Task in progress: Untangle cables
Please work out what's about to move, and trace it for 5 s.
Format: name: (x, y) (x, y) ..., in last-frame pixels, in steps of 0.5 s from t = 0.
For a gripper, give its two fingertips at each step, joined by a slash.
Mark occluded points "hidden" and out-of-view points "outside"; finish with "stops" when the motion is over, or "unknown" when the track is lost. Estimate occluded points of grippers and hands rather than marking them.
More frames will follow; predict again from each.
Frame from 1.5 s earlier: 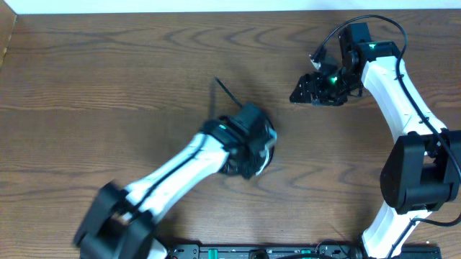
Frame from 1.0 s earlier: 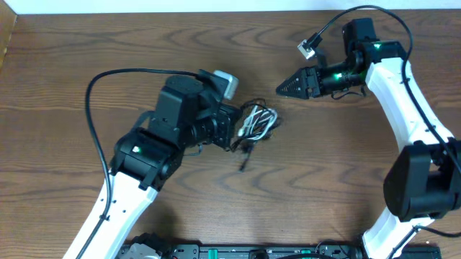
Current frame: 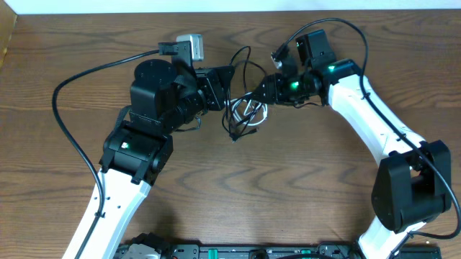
white cable: (249, 110) (241, 110) (233, 109) (235, 105) (239, 104) (239, 103) (239, 100) (238, 98) (240, 96) (249, 86) (268, 74)
long black cable: (241, 97) (241, 107) (241, 117) (249, 125) (264, 121) (263, 121) (261, 121) (257, 118) (256, 117) (259, 117) (265, 115)
black USB cable: (236, 113) (234, 116) (231, 119) (228, 122) (232, 122) (233, 120) (233, 113) (234, 109) (235, 108) (233, 111) (232, 114)
robot's left gripper: (230, 69)/(232, 69) (230, 70)/(231, 69) (230, 71)/(231, 71) (229, 106)/(230, 106) (227, 118)/(242, 117) (214, 120)/(231, 122) (224, 107)/(226, 107) (228, 95)/(230, 95) (228, 95)/(230, 96) (227, 99)/(229, 99) (216, 103)/(218, 103)
robot's right gripper: (252, 96)/(264, 98) (247, 98)/(256, 100) (243, 96)/(251, 96) (259, 94)/(264, 96) (313, 87)/(321, 92) (304, 91)/(314, 95) (288, 92)/(298, 94) (268, 83)/(275, 84) (244, 91)/(252, 92) (236, 94)/(236, 94) (289, 60)/(289, 60)

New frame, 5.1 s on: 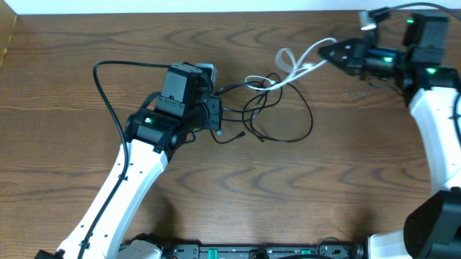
white cable: (292, 68) (265, 94) (249, 115) (257, 119) (252, 123) (248, 126) (247, 126) (243, 129) (279, 94) (339, 104) (433, 74)
long black cable: (271, 112) (250, 131) (240, 146) (252, 147) (250, 153) (248, 160) (248, 160) (246, 161) (252, 138) (230, 138) (218, 136)
black USB cable: (232, 114) (226, 118) (227, 121) (239, 122) (234, 130) (228, 137) (226, 137) (223, 138) (218, 128) (193, 124) (189, 121)
robot's left gripper: (215, 105)/(217, 106) (208, 108)/(210, 109) (228, 106)/(230, 106) (235, 107)/(237, 108) (228, 110)/(230, 111) (227, 126)/(229, 127) (223, 127)/(224, 128) (220, 126)/(221, 127) (200, 119)/(202, 120) (180, 115)/(182, 115) (175, 114)/(177, 114)
robot's right gripper: (317, 52)/(317, 52) (377, 82)/(377, 82) (321, 76)/(335, 79) (284, 88)/(298, 86) (265, 104)/(278, 103) (255, 112)/(267, 111) (250, 110)/(263, 114) (240, 121)/(240, 121) (310, 77)/(310, 77) (406, 68)/(406, 68) outside

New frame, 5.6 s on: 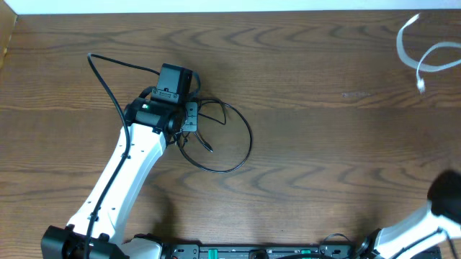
long black cable: (215, 135) (215, 135) (215, 135) (237, 126) (238, 95) (224, 80) (219, 81) (234, 87) (282, 95) (303, 97) (332, 90)
black USB cable: (189, 121) (190, 122) (191, 123) (216, 108) (216, 78) (202, 58) (191, 53) (172, 75) (184, 111) (198, 119) (207, 120)
robot's left gripper: (178, 115)/(180, 115) (182, 116)/(184, 116) (184, 116)/(186, 116) (206, 99)/(207, 100) (220, 65)/(222, 65) (186, 52)/(188, 52) (184, 41)/(185, 41) (152, 70)/(154, 69) (162, 111)/(164, 110) (184, 118)/(197, 118) (185, 110)/(187, 111)
robot's right gripper: outside outside (448, 20)/outside outside/(444, 23) (311, 44)/(335, 52) (246, 78)/(269, 74) (221, 99)/(230, 98) (304, 92)/(304, 92) (368, 75)/(368, 75) (365, 70)/(365, 70) (431, 7)/(431, 7)

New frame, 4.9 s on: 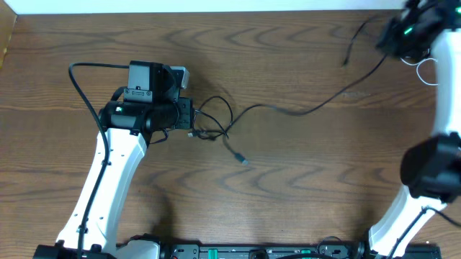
long black cable: (313, 97) (379, 77) (412, 91) (446, 106) (446, 105) (433, 98) stops
black USB cable: (210, 120) (202, 120) (203, 119) (204, 119) (211, 118) (231, 124) (225, 115) (219, 104) (216, 100) (221, 104) (230, 88)
robot's left gripper: (189, 111)/(191, 111) (181, 110)/(183, 110) (181, 108)/(183, 108) (183, 109)/(185, 109) (189, 110)/(190, 110) (208, 108)/(209, 108) (216, 99)/(218, 100) (210, 79)/(212, 79) (193, 73)/(194, 72) (196, 73)/(197, 72) (193, 91)/(203, 83)
robot's right gripper: (384, 41)/(384, 41) outside outside outside outside outside (407, 52)/(428, 76) (295, 72)/(313, 63) (248, 106)/(251, 78) (225, 109)/(224, 92) (250, 71)/(250, 71)

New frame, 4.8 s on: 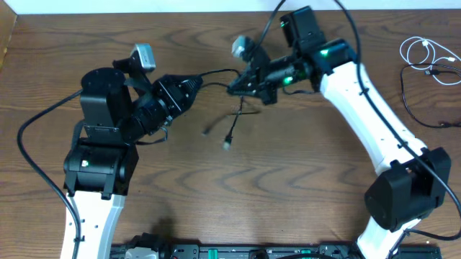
black USB cable: (225, 102) (241, 61) (289, 36) (294, 41) (362, 69) (420, 96) (431, 101) (430, 99) (429, 108) stops
robot's left gripper: (196, 81)/(199, 78) (193, 99)/(207, 90) (194, 100)/(212, 89) (206, 118)/(227, 122) (218, 126)/(238, 139) (218, 123)/(238, 136) (218, 122)/(238, 136) (219, 122)/(238, 135) (215, 120)/(237, 135) (206, 115)/(234, 131) (205, 115)/(234, 131)
robot's right gripper: (230, 90)/(230, 90) (331, 31)/(331, 31) (438, 13)/(438, 13) (414, 9)/(414, 9) outside outside outside outside (457, 35)/outside (354, 55)/(372, 61) (331, 83)/(366, 87)

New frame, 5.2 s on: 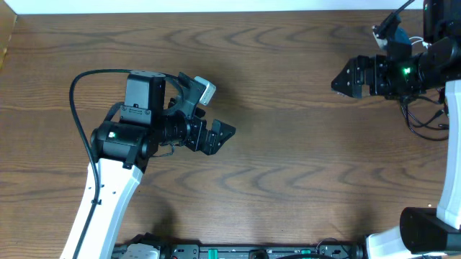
robot's left gripper: (205, 115)/(234, 131) (205, 115)/(234, 131) (205, 115)/(234, 131) (205, 114)/(234, 131) (205, 115)/(234, 131) (205, 115)/(234, 131) (205, 115)/(234, 131) (187, 94)/(221, 113) (151, 122)/(191, 134) (148, 143)/(186, 150) (144, 144)/(183, 150)
robot's right gripper: (333, 85)/(369, 89) (313, 105)/(355, 89) (353, 76)/(406, 64) (357, 122)/(406, 116) (343, 143)/(384, 139) (343, 145)/(383, 143) stops

